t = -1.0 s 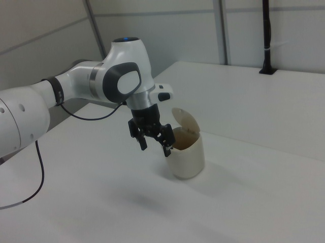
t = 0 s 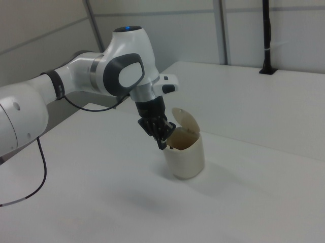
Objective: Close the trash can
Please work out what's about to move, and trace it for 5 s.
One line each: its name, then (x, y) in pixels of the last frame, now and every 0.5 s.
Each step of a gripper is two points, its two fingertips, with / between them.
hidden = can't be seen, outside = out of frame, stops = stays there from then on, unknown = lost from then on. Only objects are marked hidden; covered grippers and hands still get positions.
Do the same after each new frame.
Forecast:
cream trash can lid: (186, 120) (186, 120) (186, 120) (186, 120) (186, 120) (182, 131) (181, 136) stops
gripper: (165, 148)/(163, 147) (163, 147)/(163, 147) (172, 124)/(172, 124) (184, 102)/(184, 102) (186, 106)/(186, 106) (183, 125)/(183, 124) (180, 144)/(180, 144) (180, 144)/(180, 144) (174, 134)/(174, 133) (163, 140)/(160, 138) (167, 145)/(153, 140)

